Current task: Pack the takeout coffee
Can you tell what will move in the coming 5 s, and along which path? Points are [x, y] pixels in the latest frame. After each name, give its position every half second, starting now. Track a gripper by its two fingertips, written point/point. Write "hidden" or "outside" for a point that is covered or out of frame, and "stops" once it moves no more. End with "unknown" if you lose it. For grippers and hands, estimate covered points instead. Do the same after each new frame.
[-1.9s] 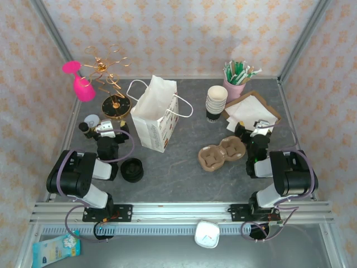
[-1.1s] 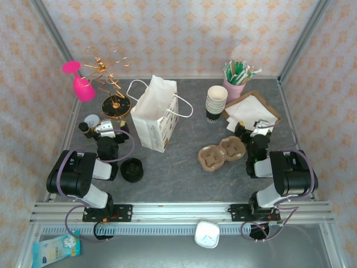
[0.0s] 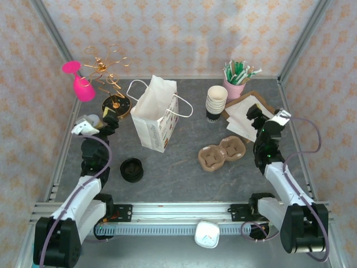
black and white paper cup: [216, 99] [216, 99] [216, 99] [216, 99] [216, 97] [216, 95] [220, 86] [210, 96] [194, 122] [182, 146] [176, 157]
robot's left gripper: [89, 117]/[106, 108] [102, 110]/[119, 102] [134, 99]/[154, 97] [139, 96]/[160, 95] [140, 95]/[161, 95] [140, 94]/[161, 94] [139, 91]/[161, 91] [134, 96]/[156, 96] [124, 105]/[146, 103] [120, 116]/[142, 111] [119, 121]/[141, 116]
robot's right gripper: [258, 106]/[274, 117] [247, 97]/[261, 109] [226, 90]/[236, 97] [224, 94]/[229, 96] [226, 94]/[227, 95] [227, 92]/[227, 92] [232, 81]/[232, 81] [224, 86]/[224, 86] [210, 123]/[210, 123] [189, 143]/[189, 143] [186, 149]/[186, 149]

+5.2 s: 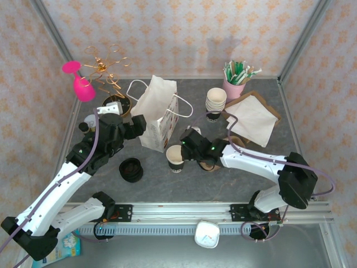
black plastic cup lid: [131, 167] [131, 167] [131, 167] [131, 167] [131, 168] [131, 168] [131, 166] [132, 165] [140, 140] [147, 116] [157, 103]
robot's left gripper: [118, 122]/[140, 117] [114, 127]/[132, 123] [126, 146]/[141, 144] [134, 162]/[146, 163] [136, 166]/[145, 167] [137, 166]/[143, 167] [137, 166]/[140, 166] [139, 160]/[142, 160] [138, 137]/[141, 137] [145, 111]/[147, 110] [165, 96]/[167, 95]
robot's right gripper: [185, 150]/[187, 150] [180, 146]/[189, 145] [175, 145]/[191, 144] [176, 149]/[194, 149] [176, 149]/[194, 149] [176, 149]/[194, 149] [176, 149]/[194, 149] [176, 148]/[194, 149] [174, 140]/[190, 140] [169, 131]/[178, 129] [175, 109]/[179, 106]

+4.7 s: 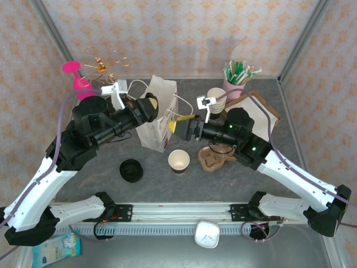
black plastic cup lid: [151, 106] [161, 101] [171, 96] [171, 95] [172, 95] [171, 96] [170, 96] [170, 96] [170, 89] stops
robot's left gripper: [154, 103]/[156, 101] [167, 91]/[168, 90] [171, 91]/[172, 90] [171, 91]/[172, 89] [171, 90]/[172, 89] [171, 90]/[172, 89] [172, 91]/[173, 90] [171, 90]/[172, 89] [170, 83]/[169, 82] [169, 79]/[169, 78] [171, 79]/[171, 78]
robot's right gripper: [169, 124]/[177, 120] [174, 107]/[177, 106] [175, 100]/[174, 102] [175, 99]/[173, 102] [173, 95]/[173, 98] [173, 96]/[173, 98] [173, 97]/[173, 99] [173, 96]/[174, 100] [180, 92]/[176, 98] [176, 85]/[173, 93] [174, 84]/[173, 92]

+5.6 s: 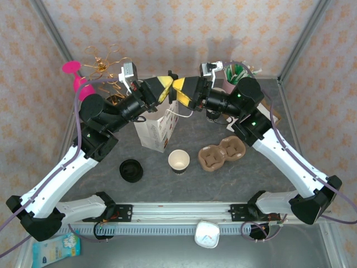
black plastic cup lid: [172, 87] [172, 87] [173, 88] [173, 92] [176, 114] [179, 135] [180, 150] [180, 155] [179, 160] stops
robot's left gripper: [171, 79]/[171, 78] [172, 81]/[171, 80] [172, 81]/[172, 80] [173, 83]/[172, 80] [161, 86]/[163, 81] [136, 96]/[143, 93] [122, 113]/[132, 111] [118, 119]/[128, 115] stops
robot's right gripper: [173, 85]/[173, 92] [174, 83]/[174, 90] [174, 82]/[173, 89] [173, 83]/[174, 90] [177, 87]/[181, 93] [177, 116]/[190, 119] [172, 153]/[187, 150] [173, 158]/[187, 154] stops

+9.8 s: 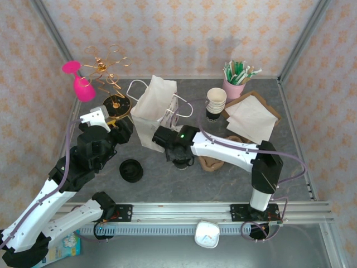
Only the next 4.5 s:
black and white paper cup: [181, 159] [192, 140] [196, 132] [204, 128] [210, 126] stops
black plastic cup lid: [181, 156] [192, 138] [196, 131] [204, 126] [211, 122] stops
robot's left gripper: [117, 121]/[128, 117] [117, 119]/[129, 116] [117, 119]/[128, 115] [122, 119]/[135, 116] [122, 118]/[135, 114] [123, 117]/[136, 114] [127, 118]/[141, 116] [132, 122]/[146, 121] stops
robot's right gripper: [173, 154]/[188, 151] [186, 136]/[201, 135] [190, 128]/[205, 127] [197, 123]/[212, 123] [204, 120]/[219, 121] [201, 119]/[220, 119] [211, 124]/[231, 126] [215, 147]/[232, 148] [216, 154]/[232, 156] [212, 155]/[227, 158]

